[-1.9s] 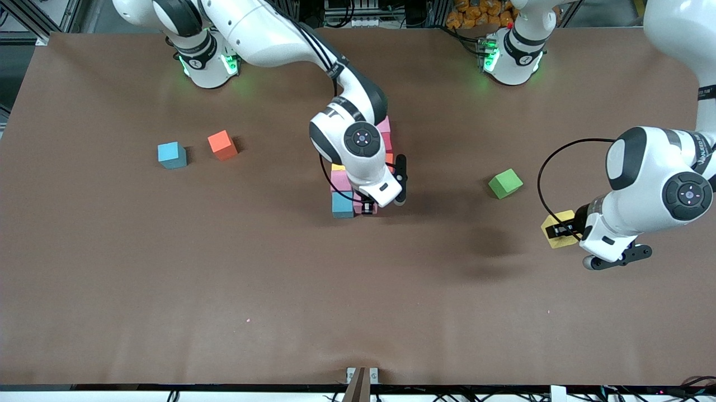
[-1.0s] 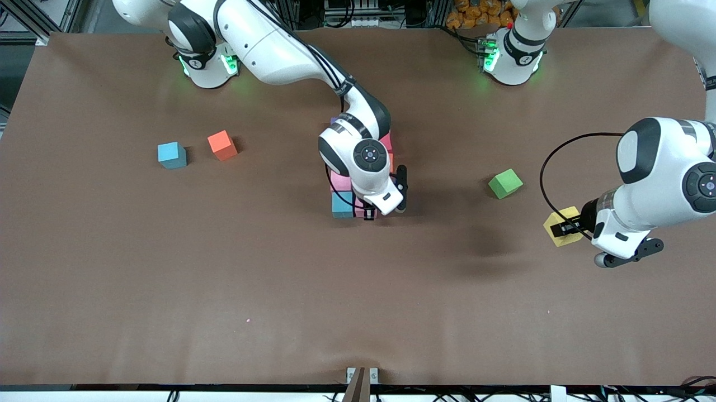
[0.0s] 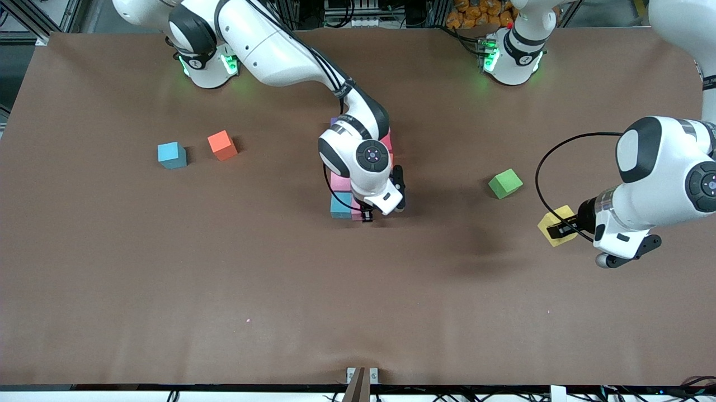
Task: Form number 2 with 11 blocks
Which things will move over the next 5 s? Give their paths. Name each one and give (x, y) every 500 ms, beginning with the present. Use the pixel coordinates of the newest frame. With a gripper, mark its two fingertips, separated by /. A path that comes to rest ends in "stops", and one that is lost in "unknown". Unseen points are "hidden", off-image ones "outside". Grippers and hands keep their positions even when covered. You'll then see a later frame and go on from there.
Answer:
yellow block: (558, 226) (553, 225) (544, 224) (532, 222) (524, 220) (516, 218) (481, 220) (447, 220) (422, 217) (396, 214) (388, 211)
robot's left gripper: (551, 232)/(568, 224) (547, 232)/(563, 223) (537, 232)/(553, 221) (524, 230)/(539, 218) (517, 229)/(531, 216) (511, 228)/(525, 215) (485, 228)/(496, 213) (438, 233)/(445, 216) (411, 233)/(414, 215) (396, 225)/(396, 208) (388, 220)/(387, 204)
robot's right gripper: (365, 216)/(364, 199) (365, 216)/(364, 199) (364, 215)/(363, 198) (364, 218)/(362, 191) (363, 213)/(361, 184) (338, 235)/(343, 204) (276, 274)/(297, 245) (172, 300)/(205, 279) (119, 272)/(153, 258) (132, 229)/(163, 216) (128, 203)/(160, 189)

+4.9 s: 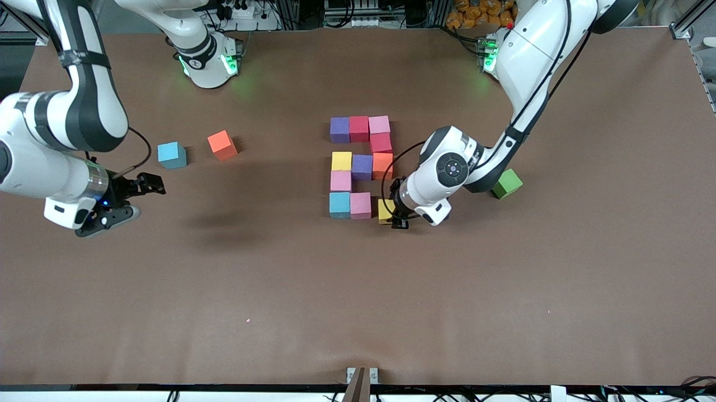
robot's left gripper: (389, 221)/(388, 204) (385, 218)/(383, 202) (382, 218)/(381, 202) (381, 220)/(380, 198) (380, 226)/(379, 198) (403, 226)/(407, 195) (452, 238)/(468, 209) (479, 234)/(508, 212) (518, 231)/(553, 215) (547, 222)/(588, 213) (588, 198)/(633, 191)
robot's right gripper: (131, 205)/(163, 191) (115, 193)/(150, 182) (98, 183)/(136, 178) (63, 176)/(106, 172) (43, 173)/(90, 168) (37, 161)/(85, 155) (42, 160)/(89, 155) (42, 159)/(89, 153) stops

